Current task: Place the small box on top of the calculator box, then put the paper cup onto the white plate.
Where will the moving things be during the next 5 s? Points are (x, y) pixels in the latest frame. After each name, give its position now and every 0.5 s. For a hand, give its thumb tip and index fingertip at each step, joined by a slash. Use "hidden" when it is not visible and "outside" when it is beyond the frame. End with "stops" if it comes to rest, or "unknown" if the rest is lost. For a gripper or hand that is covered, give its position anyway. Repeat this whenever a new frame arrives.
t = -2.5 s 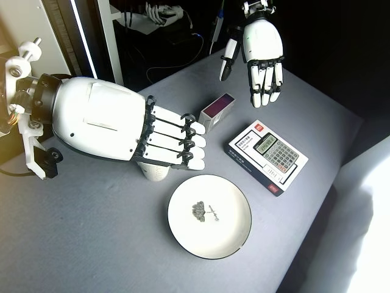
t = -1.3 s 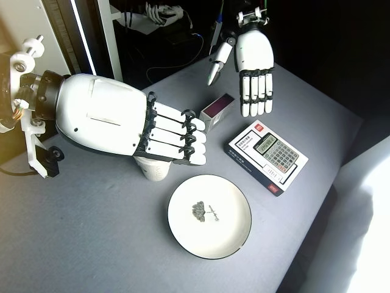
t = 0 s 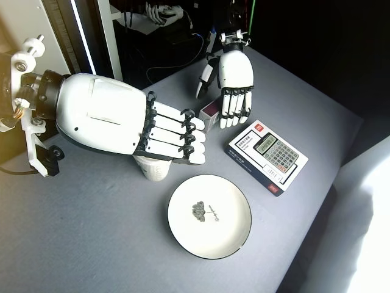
small box with purple side: (217, 113) (217, 113) (217, 113) (220, 113) (236, 120) (248, 132) (261, 142) (264, 144) stops
left robot hand: (152, 116)/(203, 126) (152, 116)/(203, 126) (152, 116)/(203, 126) (152, 116)/(204, 126) (153, 116)/(204, 126) (155, 115)/(205, 125) (155, 117)/(205, 129) (163, 117)/(208, 127) (166, 116)/(208, 125) stops
right robot hand: (198, 98)/(222, 127) (203, 103)/(224, 130) (208, 106)/(223, 131) (217, 106)/(228, 125) (234, 111)/(248, 132) (247, 123)/(262, 145) (259, 131)/(275, 153) (262, 133)/(278, 154) (259, 134)/(281, 160) (255, 135)/(283, 168) (246, 135)/(286, 168)

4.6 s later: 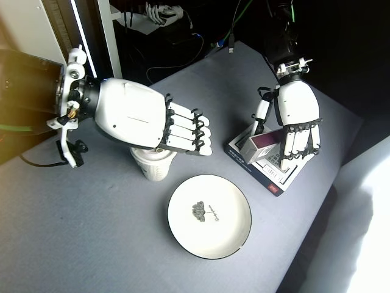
left robot hand: (168, 115)/(208, 123) (166, 117)/(205, 125) (163, 129)/(200, 139) (164, 128)/(201, 138) (165, 128)/(202, 137) (166, 128)/(203, 136) (166, 128)/(203, 136) (165, 129)/(202, 137) (159, 133)/(196, 137) (149, 137)/(181, 138) (153, 140)/(186, 143)
right robot hand: (254, 136)/(284, 169) (244, 134)/(287, 167) (238, 115)/(284, 148) (224, 99)/(263, 133) (211, 83)/(241, 119) (197, 67)/(220, 104) (192, 70)/(213, 106) (189, 73)/(208, 108) (191, 75)/(210, 110) stops

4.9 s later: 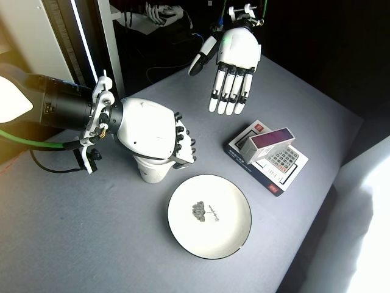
white paper cup: (154, 160) (180, 174) (205, 187) (212, 198) (213, 202) (213, 203) (216, 206) (218, 209) stops
left robot hand: (148, 138)/(180, 140) (174, 150)/(208, 156) (201, 162)/(235, 171) (207, 172)/(241, 180) (207, 177)/(241, 184) (208, 179)/(242, 186) (212, 183)/(246, 189) (216, 184)/(253, 192) (217, 177)/(265, 188) (231, 157)/(294, 178) (233, 144)/(311, 167)
right robot hand: (190, 74)/(211, 111) (192, 76)/(212, 111) (193, 77)/(213, 112) (193, 76)/(213, 112) (193, 76)/(213, 112) (195, 78)/(214, 112) stops

